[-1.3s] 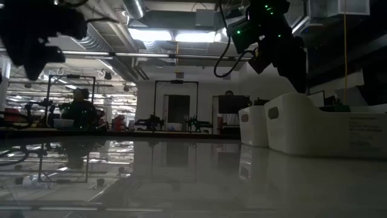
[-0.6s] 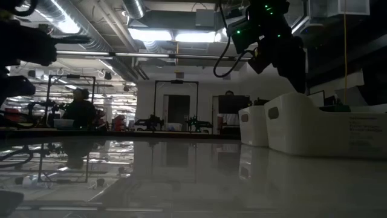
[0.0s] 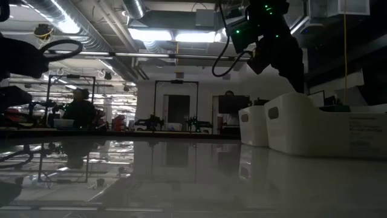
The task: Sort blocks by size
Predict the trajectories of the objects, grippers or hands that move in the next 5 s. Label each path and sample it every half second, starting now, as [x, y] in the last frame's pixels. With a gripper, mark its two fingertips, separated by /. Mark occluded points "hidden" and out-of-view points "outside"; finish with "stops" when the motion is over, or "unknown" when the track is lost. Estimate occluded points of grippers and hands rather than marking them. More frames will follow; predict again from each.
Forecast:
long wooden block: hidden hidden [66, 114] [168, 36] [174, 32] [177, 27] [179, 24] [181, 24] [213, 40] [253, 59] [282, 75]
robot's left gripper: outside outside [93, 119]/[93, 114] [177, 45]/[179, 37] [173, 31]/[176, 25] [186, 28]/[189, 21] [188, 27]/[192, 20] [188, 26]/[192, 19] [189, 24]/[195, 10] [161, 11]/[168, 0] [112, 30]/[117, 23]
robot's right gripper: [301, 89]/[302, 92] [301, 85]/[304, 91] [284, 65]/[281, 76] [223, 44]/[218, 50] [190, 11]/[196, 24] [184, 17]/[193, 27] [185, 19]/[192, 27] [188, 27]/[190, 29] [195, 31]/[197, 32] [250, 50]/[250, 51] [289, 78]/[289, 78]

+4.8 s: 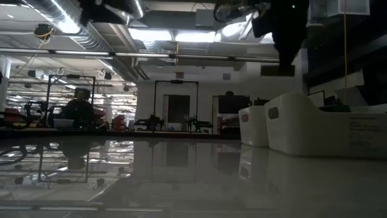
long wooden block: [278, 71] [287, 80] hidden hidden hidden hidden hidden hidden hidden hidden hidden
robot's left gripper: [128, 21]/[135, 11] [97, 36]/[101, 30] [108, 48]/[105, 35] [108, 58]/[103, 44] [105, 58]/[100, 45] [105, 58]/[100, 45] [104, 57]/[99, 46] [104, 59]/[99, 48] stops
robot's right gripper: [282, 69]/[282, 70] [292, 79]/[292, 80] [297, 78]/[295, 79] [282, 14]/[279, 22] [289, 21]/[286, 32] [311, 30]/[306, 41] [310, 55]/[306, 65] [308, 73]/[305, 81] [306, 78]/[304, 82] stops

